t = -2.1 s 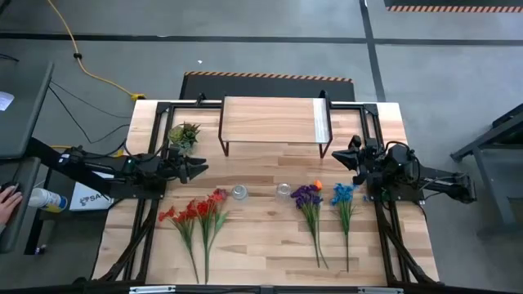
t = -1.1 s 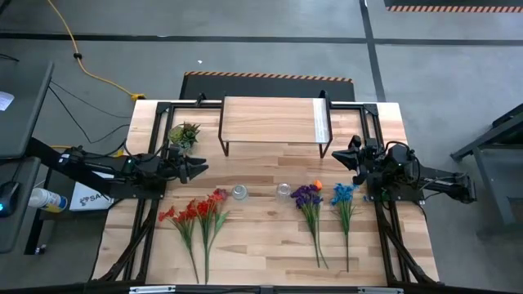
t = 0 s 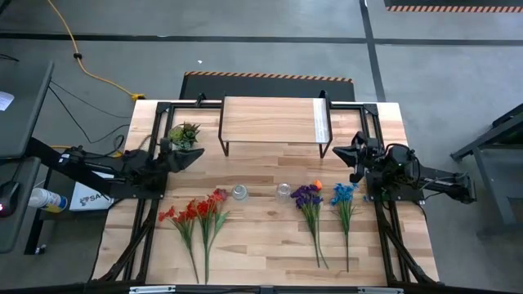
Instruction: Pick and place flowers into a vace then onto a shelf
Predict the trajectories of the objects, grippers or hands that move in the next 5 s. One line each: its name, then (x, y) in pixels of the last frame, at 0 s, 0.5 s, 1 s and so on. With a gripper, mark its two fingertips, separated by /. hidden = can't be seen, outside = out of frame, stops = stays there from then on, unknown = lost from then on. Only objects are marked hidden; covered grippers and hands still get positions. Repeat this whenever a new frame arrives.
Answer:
robot's left gripper: (204, 150)/(202, 153) (191, 138)/(179, 148) (188, 142)/(174, 155) (166, 143)/(150, 162) (156, 142)/(134, 159) (161, 144)/(142, 157) (166, 187)/(167, 186) (158, 205)/(171, 207) (158, 230)/(176, 235) (173, 250)/(192, 251) (177, 245)/(197, 245)
robot's right gripper: (333, 148)/(333, 148) (353, 130)/(353, 130) (386, 125)/(385, 125) (422, 124)/(422, 123) (408, 109)/(408, 108) (384, 106)/(383, 106) stops

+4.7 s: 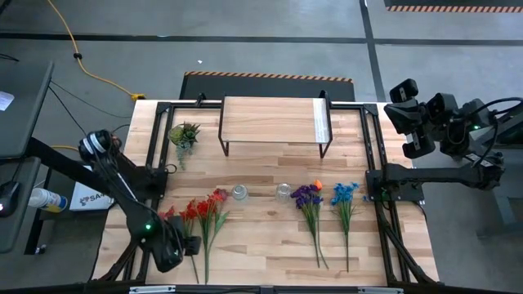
red poppy flower bunch: (184, 229) (184, 229) (184, 229) (184, 229) (185, 229) (184, 227) (182, 224) (177, 211) (188, 189) (199, 174) (196, 161)
robot's left gripper: (174, 251)/(193, 251) (180, 241)/(199, 239) (177, 239)/(197, 238) (179, 241)/(198, 239) (179, 241)/(191, 241) (179, 243)/(183, 242) (181, 240)/(183, 240) (178, 224)/(180, 224) (192, 208)/(194, 208) (208, 191)/(209, 192) (207, 172)/(208, 173)
robot's right gripper: (381, 108)/(381, 107) (381, 108)/(381, 107) (381, 108)/(381, 107) (381, 108)/(381, 107) (381, 108)/(381, 107) (378, 109)/(378, 109) (378, 110)/(377, 109) (377, 110)/(377, 109) (375, 111)/(375, 110) (373, 111)/(373, 110) (366, 112)/(366, 111)

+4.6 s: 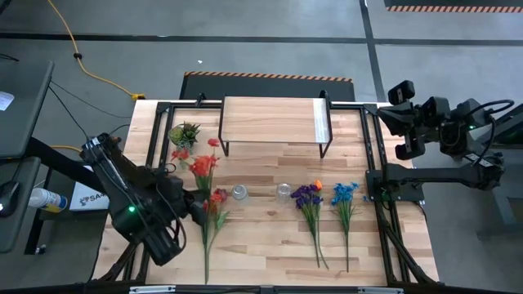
red poppy flower bunch: (201, 171) (195, 158) (195, 153) (203, 162) (203, 166) (235, 157) (269, 145) (290, 133) (298, 132) (298, 134) (301, 135)
robot's left gripper: (209, 189)/(211, 190) (206, 169)/(207, 170) (205, 167)/(207, 169) (215, 175)/(217, 176) (218, 178)/(219, 179) (236, 177)/(238, 179) (286, 156)/(287, 158) (307, 147)/(307, 150) stops
robot's right gripper: (373, 111)/(373, 110) (363, 110)/(363, 109) (362, 110)/(362, 109) (362, 110)/(362, 109) (362, 110)/(362, 109) (352, 107)/(352, 106) (351, 124)/(351, 123) (354, 141)/(354, 140) (355, 150)/(355, 149) (348, 155)/(347, 155) (334, 159)/(333, 158)

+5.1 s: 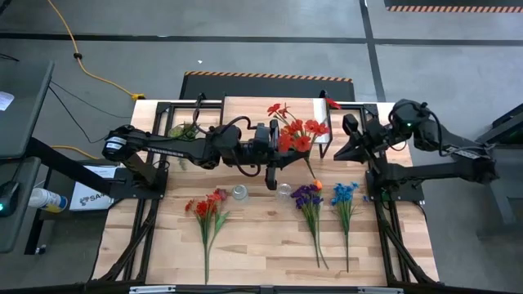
robot's right gripper: (332, 159)/(331, 158) (323, 164)/(318, 156) (312, 169)/(305, 158) (303, 164)/(298, 154) (305, 162)/(299, 153) (304, 162)/(300, 153) (303, 159)/(300, 153) (302, 158)/(302, 157) stops

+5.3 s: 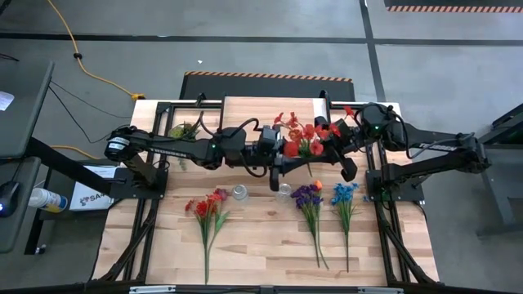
red poppy flower bunch: (309, 140) (312, 140) (321, 122) (340, 97) (384, 107) (416, 123) (410, 128) (372, 117) (351, 104) (343, 85) (321, 93)
robot's left gripper: (309, 152)/(309, 162) (309, 155)/(309, 166) (301, 158)/(301, 170) (295, 163)/(296, 172) (288, 162)/(291, 170) (288, 163)/(291, 171) (287, 163)/(290, 171) (262, 166)/(267, 172) (234, 130)/(241, 137) (219, 122)/(224, 131) (215, 126)/(220, 135)
robot's right gripper: (303, 158)/(302, 158) (304, 155)/(304, 154) (313, 131)/(313, 131) (331, 115)/(331, 115) (355, 136)/(355, 136) (388, 149)/(388, 149) (382, 150)/(382, 150) (341, 144)/(341, 143) (329, 124)/(329, 123) (317, 101)/(317, 101) (300, 115)/(300, 114)

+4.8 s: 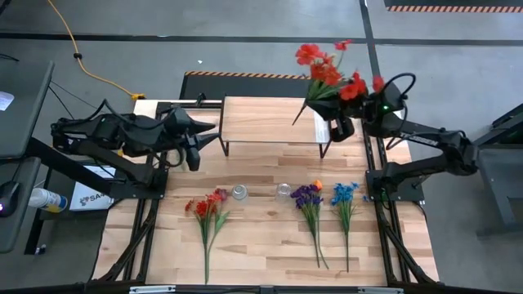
red poppy flower bunch: (329, 79) (310, 113) (309, 142) (298, 149) (301, 149) (299, 149) (297, 149) (291, 153) (287, 156) (284, 157) (283, 158)
robot's right gripper: (305, 102)/(305, 102) (296, 137)/(296, 137) (297, 159)/(297, 159) (291, 163)/(291, 163) (296, 162)/(296, 162) (304, 161)/(304, 161) (291, 163)/(291, 163) (282, 168)/(282, 168) (278, 171)/(278, 171) stops

